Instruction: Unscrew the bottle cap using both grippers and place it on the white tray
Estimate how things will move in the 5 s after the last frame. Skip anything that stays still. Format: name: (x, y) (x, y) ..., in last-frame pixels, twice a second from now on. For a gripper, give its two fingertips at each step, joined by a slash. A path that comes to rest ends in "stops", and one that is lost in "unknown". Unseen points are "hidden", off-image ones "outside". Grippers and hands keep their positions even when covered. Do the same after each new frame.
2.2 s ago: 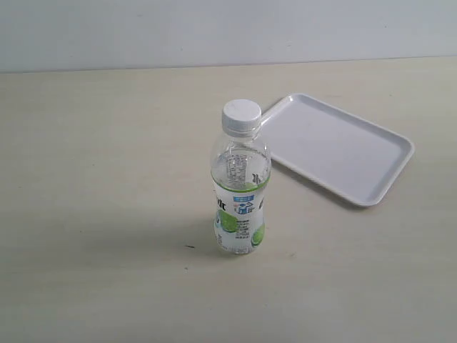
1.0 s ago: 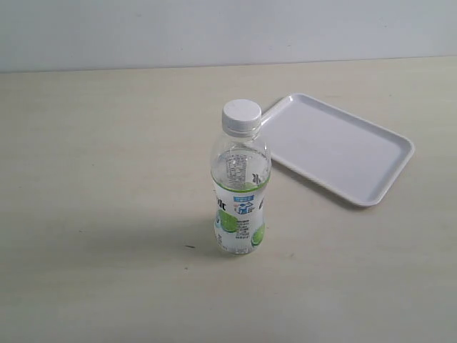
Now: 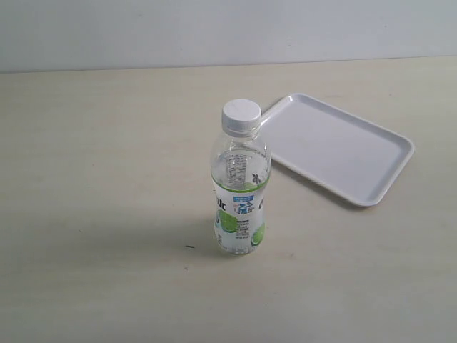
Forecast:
robot's left gripper: outside outside outside (8, 169)/(9, 169) (81, 218)/(82, 219) (96, 201)/(117, 245) (135, 176)/(161, 240) (175, 176)/(200, 233) (209, 171)/(234, 219) (222, 165)/(242, 221) (231, 160)/(250, 217)

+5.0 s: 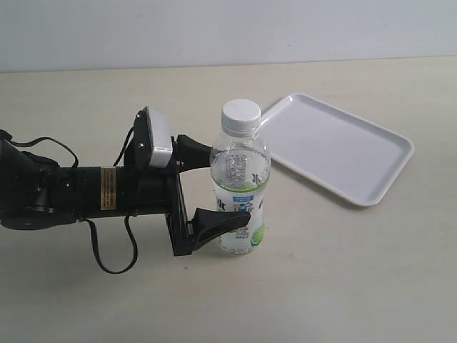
clear plastic bottle with lime label: (240, 184) (240, 180) (239, 179) (238, 176) stops
white bottle cap: (241, 115) (241, 111) (240, 110) (239, 107) stops
robot's left gripper: (231, 160)/(250, 217) (231, 170)/(250, 223) (238, 174)/(257, 226) (244, 173)/(265, 224) (247, 181)/(261, 213) stops

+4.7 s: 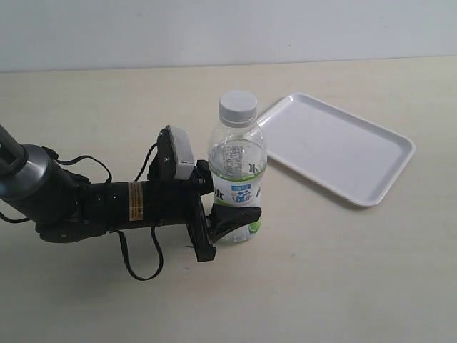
robot's right gripper: outside (446, 136)/(447, 136) (348, 93)/(362, 87) (282, 87)/(306, 74) (245, 72)/(271, 64) (256, 80)/(285, 70) (258, 73)/(294, 60) (233, 102)/(273, 80) (222, 103)/(263, 85) (212, 119)/(252, 100) (213, 119)/(252, 98)

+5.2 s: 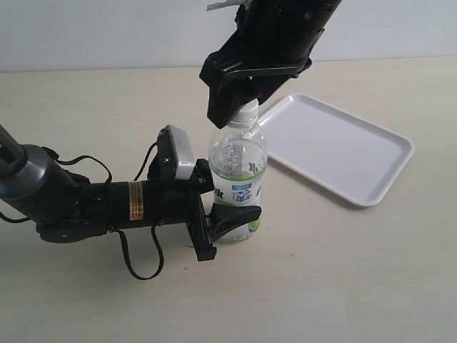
robot's right gripper: (214, 118)/(252, 98) (219, 115)/(254, 95) (221, 116)/(255, 94) (222, 111)/(256, 89) (228, 109)/(250, 91) (239, 117)/(236, 86) (242, 118)/(237, 83) (209, 85)/(241, 60) (219, 104)/(267, 89) (223, 107)/(255, 98) (233, 119)/(245, 94)

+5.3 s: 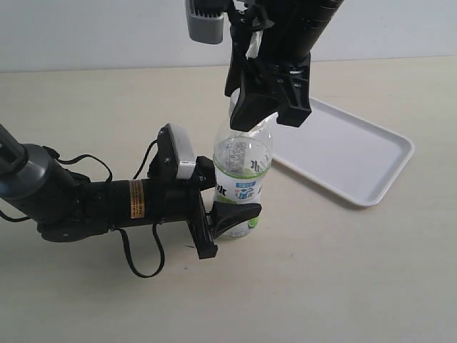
white bottle cap: (248, 104) (245, 103) (243, 101) (242, 101) (243, 101) (241, 94) (236, 78) (281, 21) (348, 60) (349, 128) (346, 149)
robot's right gripper: (240, 126)/(234, 95) (233, 120)/(233, 82) (210, 91)/(247, 74) (222, 103)/(263, 89) (222, 113)/(260, 99) (234, 118)/(250, 95) (243, 109)/(238, 77) (261, 56)/(267, 24) (352, 66)/(374, 53) (338, 138)/(358, 129) (338, 160)/(357, 150)

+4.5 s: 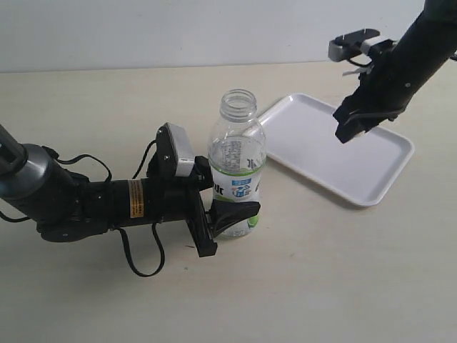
white bottle cap: (349, 128) (346, 149) (337, 142) (331, 138) (330, 140) stops
robot's left gripper: (246, 176)/(261, 208) (246, 176)/(261, 208) (246, 176)/(261, 208) (246, 176)/(261, 208) (246, 176)/(261, 208) (246, 176)/(261, 208) (247, 177)/(261, 210) (243, 171)/(265, 228) (243, 168)/(263, 228) (228, 156)/(248, 214) (187, 129)/(210, 180)
robot's right gripper: (338, 138)/(358, 129) (338, 160)/(357, 150) (327, 151)/(346, 140) (323, 146)/(343, 135) (320, 152)/(339, 143) (313, 153)/(343, 139) (321, 92)/(356, 78) (327, 62)/(366, 47) stops

